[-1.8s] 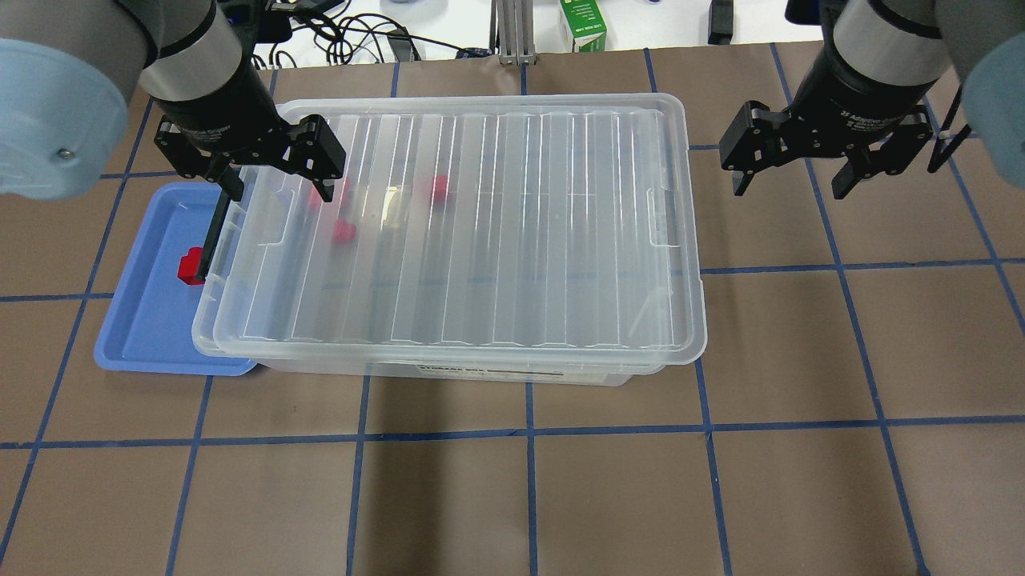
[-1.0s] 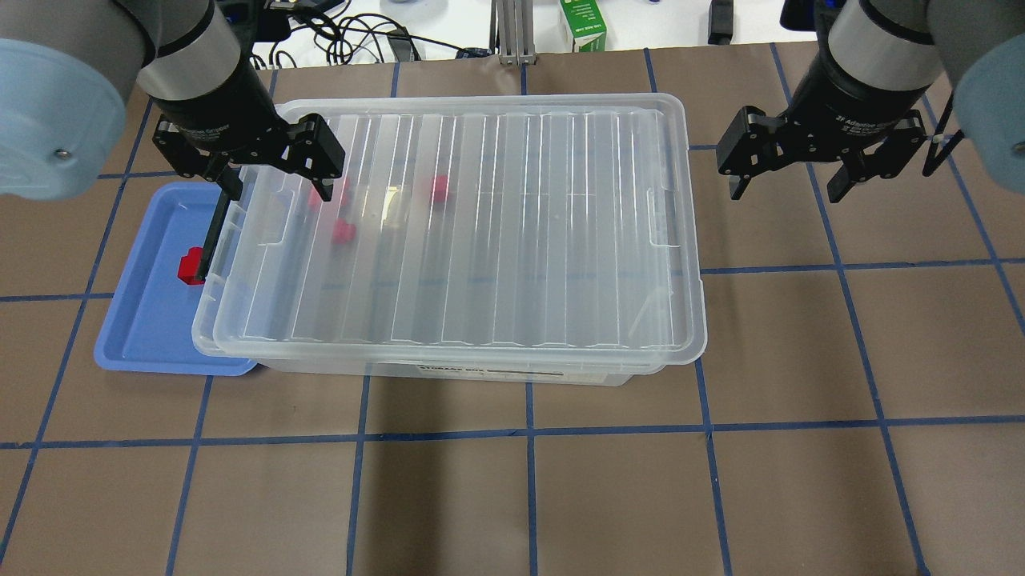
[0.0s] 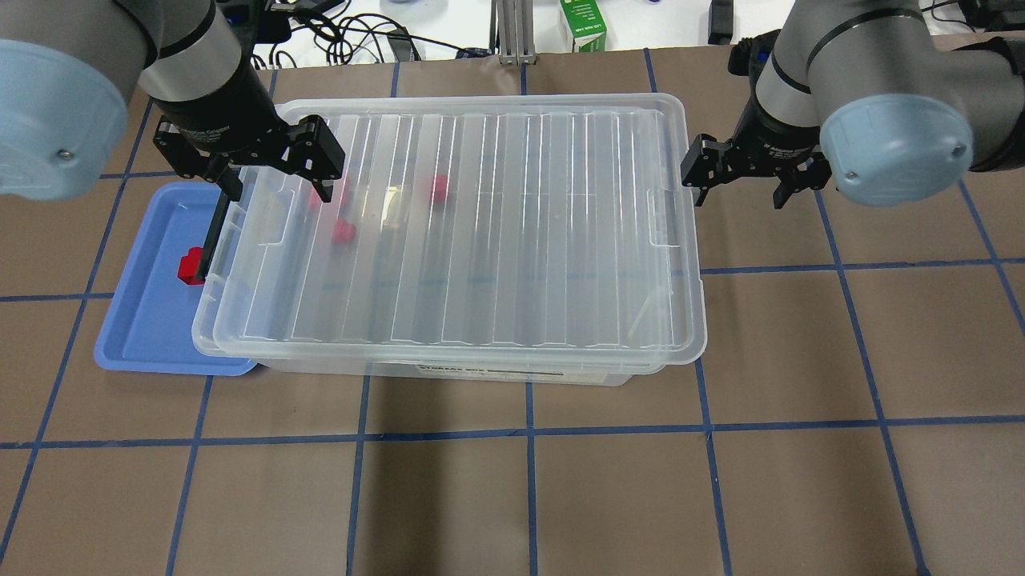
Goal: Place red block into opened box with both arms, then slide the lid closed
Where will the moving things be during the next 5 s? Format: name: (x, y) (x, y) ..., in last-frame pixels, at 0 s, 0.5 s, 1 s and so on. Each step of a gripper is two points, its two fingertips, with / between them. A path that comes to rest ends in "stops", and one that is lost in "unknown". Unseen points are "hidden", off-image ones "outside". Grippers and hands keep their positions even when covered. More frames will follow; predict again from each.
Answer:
clear plastic lid: (466, 227) (466, 227) (467, 227) (475, 227) (480, 227) (511, 227) (547, 227) (582, 227) (613, 227) (631, 227) (633, 227)
robot's left gripper: (242, 194)/(325, 194) (243, 194)/(326, 194) (243, 194)/(326, 194) (243, 194)/(326, 194) (244, 194)/(327, 195) (244, 194)/(327, 194) (243, 194)/(326, 194) (236, 192)/(319, 193) (144, 187)/(222, 190) (85, 211)/(155, 211) (105, 229)/(163, 229)
robot's right gripper: (703, 198)/(775, 201) (682, 200)/(752, 204) (682, 210)/(751, 212) (688, 215)/(756, 216) (690, 214)/(758, 215) (721, 212)/(788, 208) (758, 211)/(824, 203) (797, 211)/(863, 199) (826, 209)/(892, 195) (841, 204)/(908, 189) (849, 180)/(920, 164)

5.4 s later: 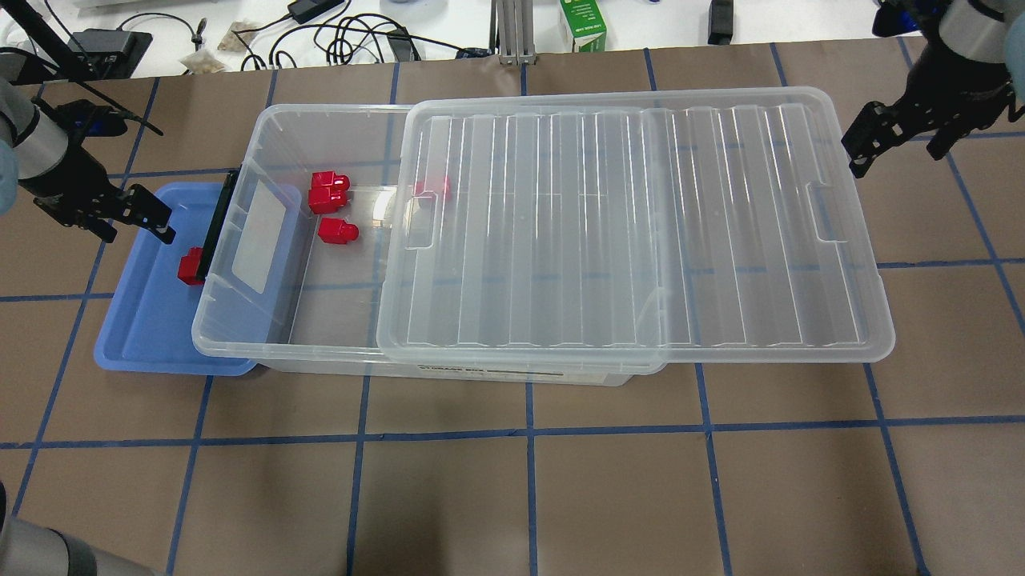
red block: (192, 266) (192, 266) (181, 255) (168, 243) (158, 227) (169, 193) (230, 225) (291, 257) (325, 277) (334, 285) (343, 291)
robot's left gripper: (118, 242)/(171, 244) (147, 256)/(196, 257) (163, 272)/(208, 270) (172, 267)/(191, 267) (144, 234)/(164, 234) (187, 189)/(211, 189) (262, 215)/(285, 215) (300, 259)/(322, 258) (315, 284)/(336, 284) (324, 288)/(345, 288) (300, 264)/(353, 263)
robot's right gripper: (872, 152)/(949, 136) (870, 139)/(953, 127) (795, 141)/(879, 135) (788, 144)/(871, 138) (794, 143)/(881, 137) (796, 145)/(884, 139) (792, 160)/(878, 154) (791, 167)/(877, 161) stops

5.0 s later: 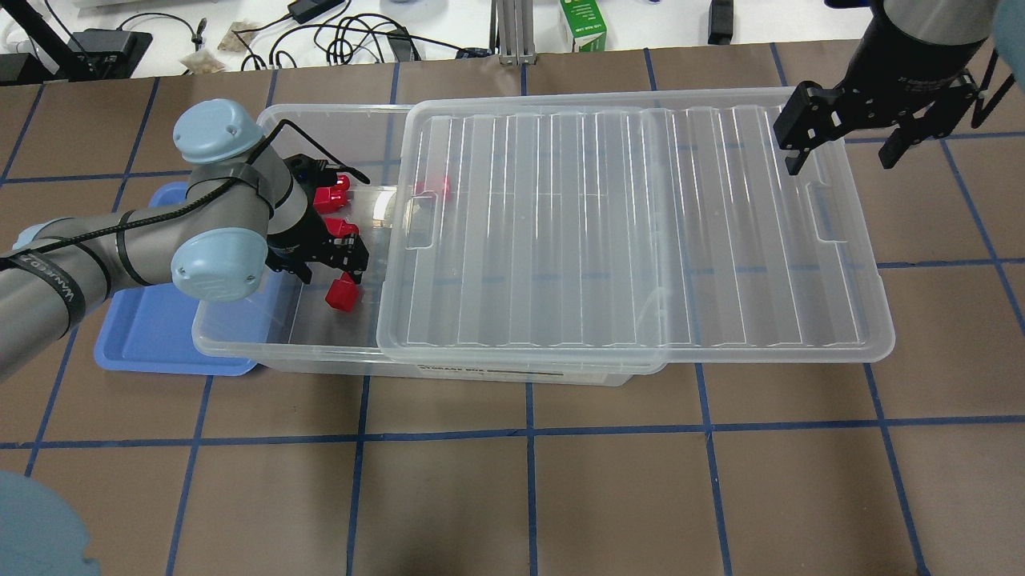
clear plastic lid: (633, 227) (633, 227) (633, 227) (633, 227) (633, 227) (633, 227) (629, 227) (622, 227) (601, 226) (570, 224) (535, 222)
robot's left gripper: (301, 265)/(354, 264) (262, 230)/(327, 229) (219, 201)/(295, 200) (213, 197)/(294, 196) stops
robot's right gripper: (795, 169)/(881, 163) (835, 174)/(922, 172) (865, 197)/(947, 202) (888, 213)/(972, 215) (877, 234)/(958, 235) (874, 238)/(954, 240) (871, 234)/(951, 236) (857, 219)/(934, 219) (830, 211)/(905, 209) (798, 205)/(870, 203) (766, 205)/(836, 200)

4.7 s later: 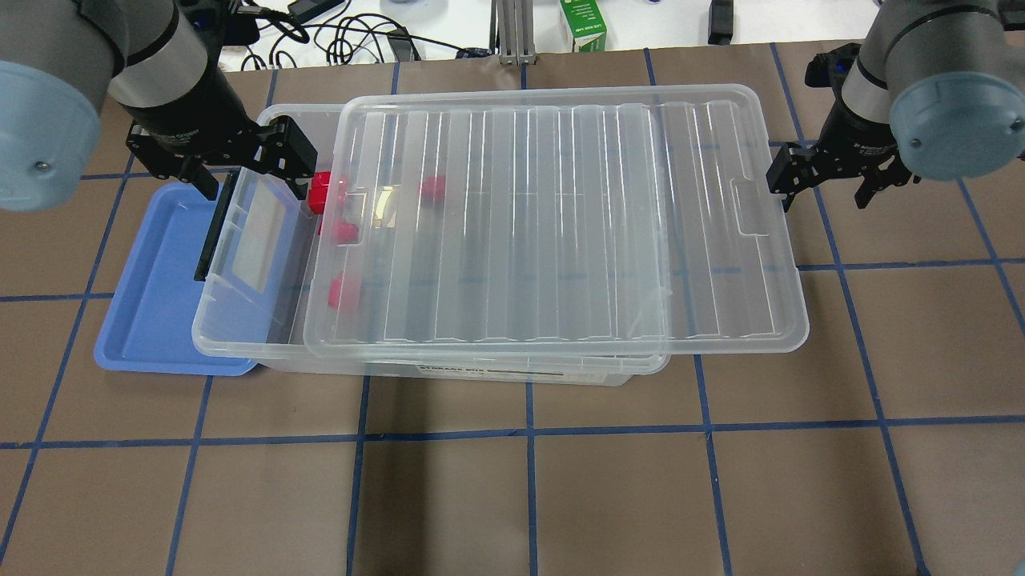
clear plastic lid: (554, 222) (524, 222) (507, 221) (498, 220) (490, 220) stops
robot's right gripper: (787, 205)/(858, 202) (756, 205)/(825, 200) (740, 203)/(808, 196) (732, 199)/(799, 193) (721, 200)/(788, 193) (718, 196)/(785, 188) (724, 149)/(794, 140) (699, 157)/(772, 151) (690, 178)/(768, 180) (712, 188)/(796, 193) (718, 189)/(804, 194)

